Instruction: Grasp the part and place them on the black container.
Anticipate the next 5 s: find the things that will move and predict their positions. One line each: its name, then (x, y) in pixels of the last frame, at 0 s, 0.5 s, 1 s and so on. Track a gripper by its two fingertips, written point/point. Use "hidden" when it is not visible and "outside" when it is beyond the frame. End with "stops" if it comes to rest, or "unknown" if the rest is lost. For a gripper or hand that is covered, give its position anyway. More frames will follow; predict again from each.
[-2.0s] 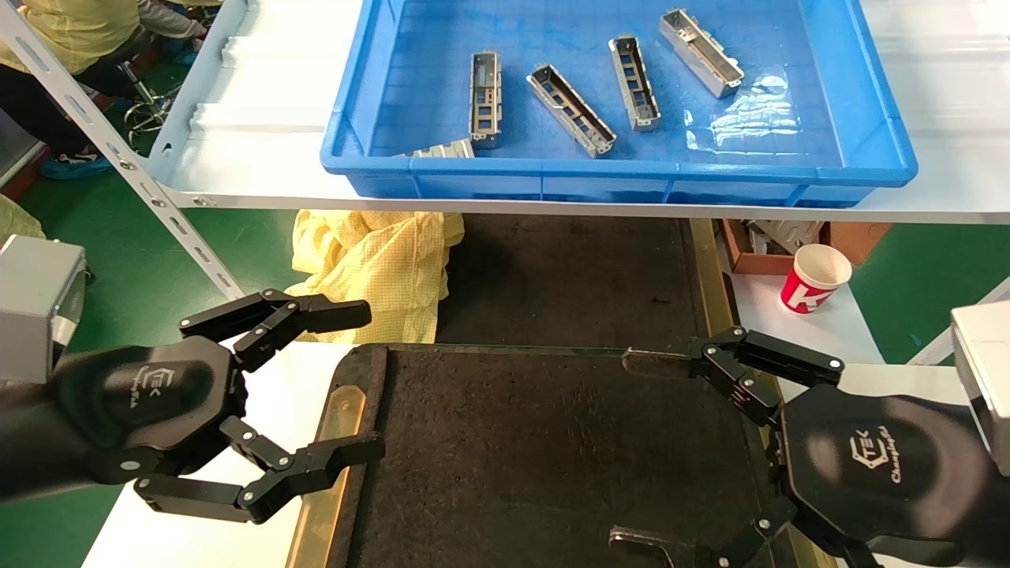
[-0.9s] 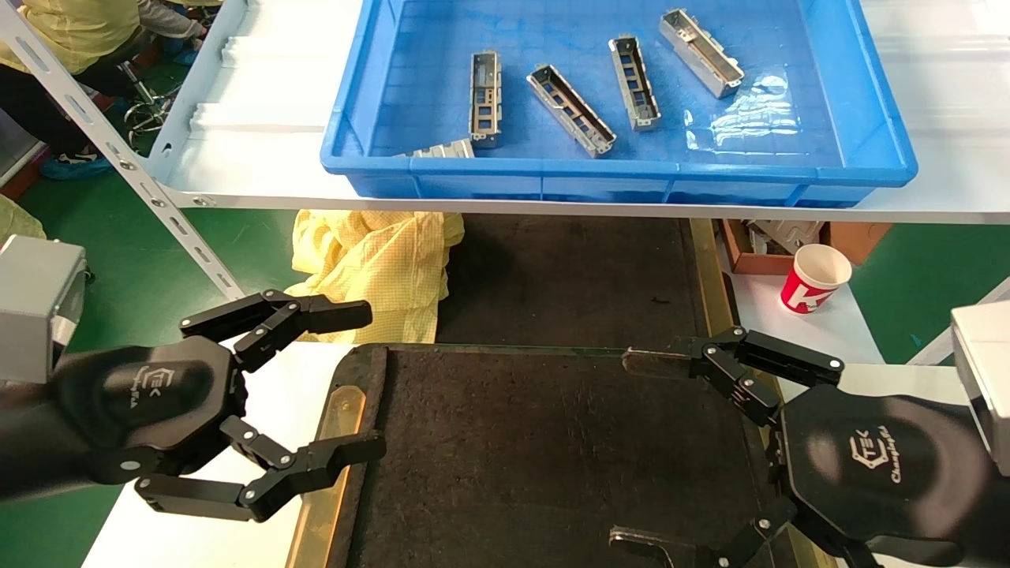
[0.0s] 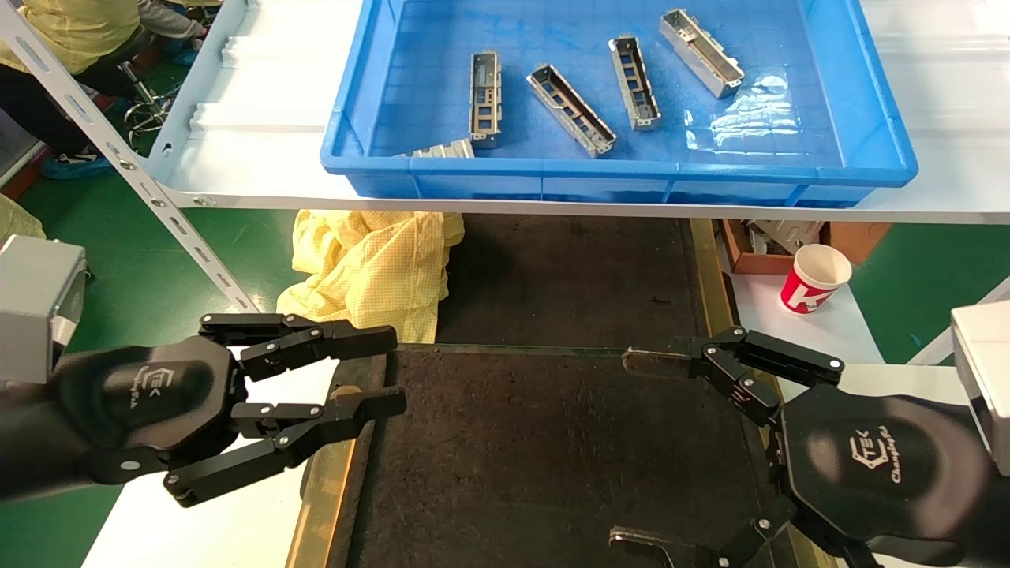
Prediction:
slotted gray metal part: (634, 82) (634, 82) (634, 82) (634, 82) (634, 82) (634, 82) (633, 82) (624, 90) (623, 92) (640, 39) (614, 128)
left gripper: (395, 338)/(404, 401) (398, 355)/(403, 382) (399, 361)/(402, 374) (396, 353)/(401, 384) (391, 340)/(399, 401) (386, 327)/(397, 418) (375, 316)/(389, 437) (370, 313)/(384, 446) stops
right gripper: (623, 361)/(611, 540) (623, 361)/(611, 540) (639, 266)/(611, 409) (650, 176)/(607, 279) (650, 132)/(600, 207) (650, 88)/(593, 136) (643, 70)/(587, 104) (624, 72)/(589, 95) (619, 74)/(600, 90) (632, 16)/(615, 33) (607, 104)/(597, 132)

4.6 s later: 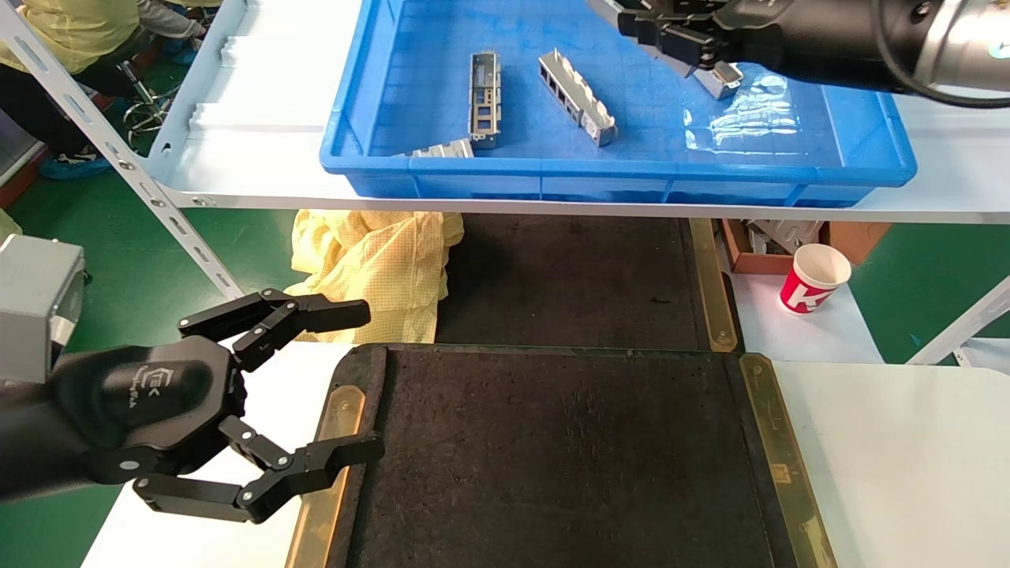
slotted gray metal part: (644, 28) (606, 153) (568, 278) (532, 332) (498, 379) (470, 398) (449, 397) (445, 411) (432, 421) (424, 425) (423, 428)
right gripper: (634, 5)/(619, 22) (600, 129)/(591, 159) (567, 254)/(563, 297) (523, 311)/(519, 349) (483, 360)/(478, 395) (459, 379)/(454, 412) (439, 379)/(434, 411) (436, 393)/(431, 425) (422, 403)/(418, 435) (415, 409)/(409, 440) (413, 410)/(407, 442)

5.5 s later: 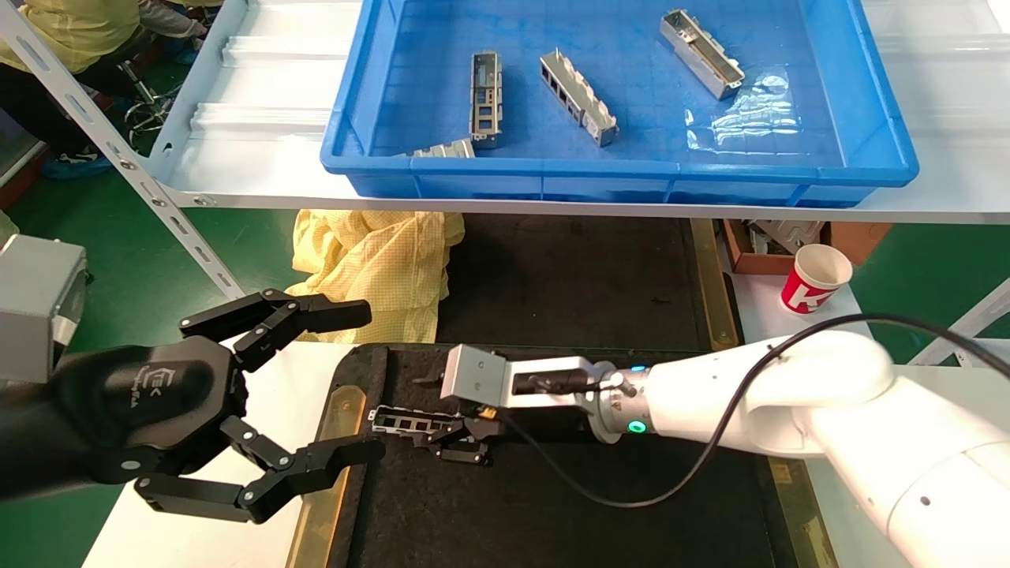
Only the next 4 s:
right gripper: (413, 380)/(412, 442) (426, 347)/(418, 439) (450, 333)/(425, 426) (485, 318)/(450, 420) (540, 323)/(511, 448) (604, 348)/(587, 514) (627, 366)/(615, 554) (623, 361)/(611, 541) (622, 361)/(609, 540)

